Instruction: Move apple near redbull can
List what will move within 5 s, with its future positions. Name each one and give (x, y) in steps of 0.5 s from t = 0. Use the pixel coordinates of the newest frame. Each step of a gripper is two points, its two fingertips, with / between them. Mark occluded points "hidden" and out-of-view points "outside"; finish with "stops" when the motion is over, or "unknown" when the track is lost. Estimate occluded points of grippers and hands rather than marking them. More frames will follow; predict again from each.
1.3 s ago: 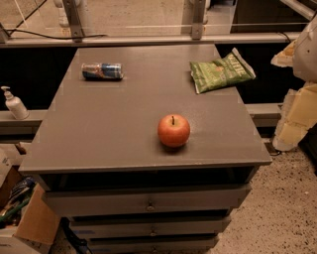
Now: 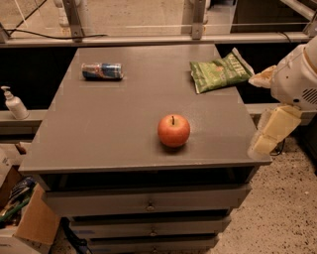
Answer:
red apple: (174, 130) (174, 130) (174, 130) (174, 130) (174, 130) (172, 128) (172, 122) (174, 109) (172, 101) (164, 89) (157, 76)
robot gripper: (255, 155)/(250, 81) (223, 157)/(219, 90) (202, 157)/(198, 94) (188, 157)/(185, 97) (179, 152)/(177, 105) (173, 143)/(171, 112) (171, 134)/(168, 109) (172, 122)/(171, 96) (169, 114)/(169, 88) (161, 100)/(161, 77) (153, 86)/(153, 66)

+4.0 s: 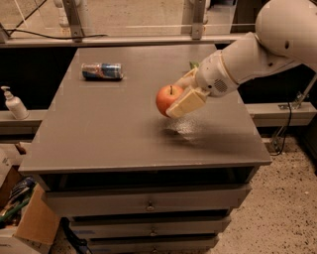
red apple: (172, 101) (164, 89) (157, 76) (148, 66) (139, 63) (135, 64) (133, 66) (132, 69) stops
robot gripper: (169, 114)/(169, 88) (161, 100)/(161, 77) (153, 86)/(153, 66) (144, 76)/(145, 58) (135, 73)/(136, 55) (131, 73)/(133, 56) (129, 75)/(130, 58) (128, 78)/(129, 60) (128, 79)/(130, 61) (129, 80)/(131, 62) (131, 84)/(139, 58)

